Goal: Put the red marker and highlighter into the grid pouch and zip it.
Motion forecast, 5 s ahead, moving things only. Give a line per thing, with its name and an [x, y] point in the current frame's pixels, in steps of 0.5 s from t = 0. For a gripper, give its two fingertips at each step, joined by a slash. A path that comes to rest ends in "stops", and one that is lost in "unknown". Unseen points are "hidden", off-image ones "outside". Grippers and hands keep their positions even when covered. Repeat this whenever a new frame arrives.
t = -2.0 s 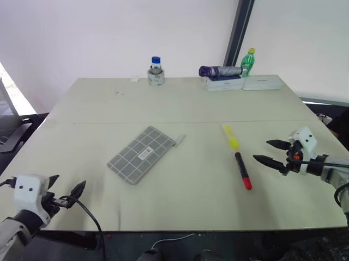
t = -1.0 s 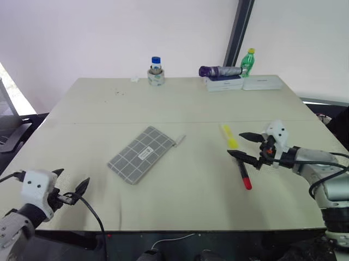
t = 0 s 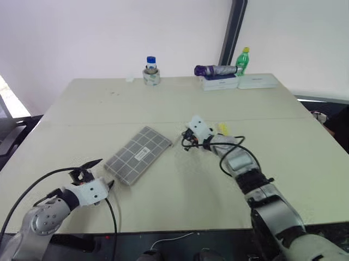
grey grid pouch: [138, 155] [135, 156] [134, 157] [134, 158] [134, 159] [141, 152] [152, 147] [155, 148] [161, 145] [166, 142] [168, 140]
left gripper: [103, 159]/[114, 181] [108, 158]/[118, 180] [113, 157]/[121, 181] [121, 158]/[125, 184] [128, 168]/[128, 179] [134, 163]/[134, 166] [139, 156]/[141, 158] [141, 157]/[143, 160] [146, 155]/[148, 158] [152, 152]/[154, 155] [154, 150]/[156, 153]
right gripper: [185, 134]/[182, 140] [173, 138]/[171, 143] [166, 141]/[165, 146] [166, 142]/[165, 146] [165, 142]/[164, 147] [179, 133]/[175, 141] [193, 125]/[188, 135] [184, 134]/[183, 136] [180, 140]/[178, 147] [175, 147]/[173, 157] [189, 139]/[185, 154]

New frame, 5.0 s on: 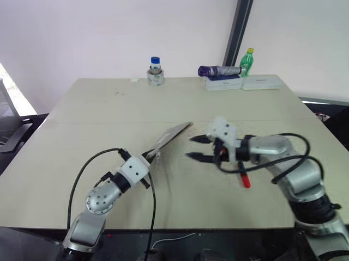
grey grid pouch: [168, 140] [171, 139] [173, 138] [178, 140] [179, 141] [184, 153] [191, 158] [192, 149] [184, 139] [187, 142] [192, 146]
yellow highlighter: hidden hidden [227, 134] [224, 133] [213, 139] [216, 156] [203, 163] [193, 149] [188, 136] hidden hidden
black marker with red cap: [241, 169] [241, 169] [241, 169] [240, 169] [242, 170] [242, 170] [242, 170] [242, 170] [242, 169] [238, 162] [231, 151]
left gripper: [154, 150]/[156, 153] [156, 150]/[158, 153] [157, 150]/[160, 153] [162, 150]/[164, 153] [164, 151]/[166, 154] [173, 162]/[172, 165] [182, 166]/[181, 170] [175, 157]/[176, 160] [170, 149]/[171, 151] [172, 151]/[174, 154] [178, 156]/[179, 159]
right gripper: [189, 139]/[185, 154] [214, 135]/[209, 146] [229, 134]/[224, 141] [232, 132]/[227, 141] [222, 140]/[218, 148] [222, 152]/[219, 162] [211, 156]/[207, 168] [227, 142]/[220, 158] [247, 165]/[237, 173] [242, 162]/[239, 167] [234, 149]/[233, 155]

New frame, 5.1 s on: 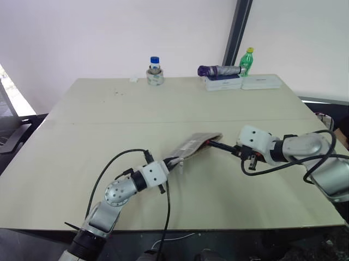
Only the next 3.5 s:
grey grid pouch: [194, 147] [196, 159] [201, 154] [202, 144] [203, 137] [199, 136] [190, 150] [183, 157]
black marker with red cap: [229, 149] [212, 162] [202, 157] hidden hidden hidden hidden hidden
left gripper: [179, 157]/[180, 160] [188, 171]/[187, 174] [188, 165]/[188, 168] [184, 152]/[186, 155] [185, 145]/[186, 147] [182, 142]/[185, 145] [170, 153]/[173, 159] [158, 152]/[166, 175]
right gripper: [233, 147]/[231, 152] [210, 159]/[209, 163] [214, 144]/[214, 164] [209, 137]/[207, 152] [196, 140]/[194, 148] [200, 138]/[198, 140] [234, 127]/[231, 130] [236, 135]/[226, 145]

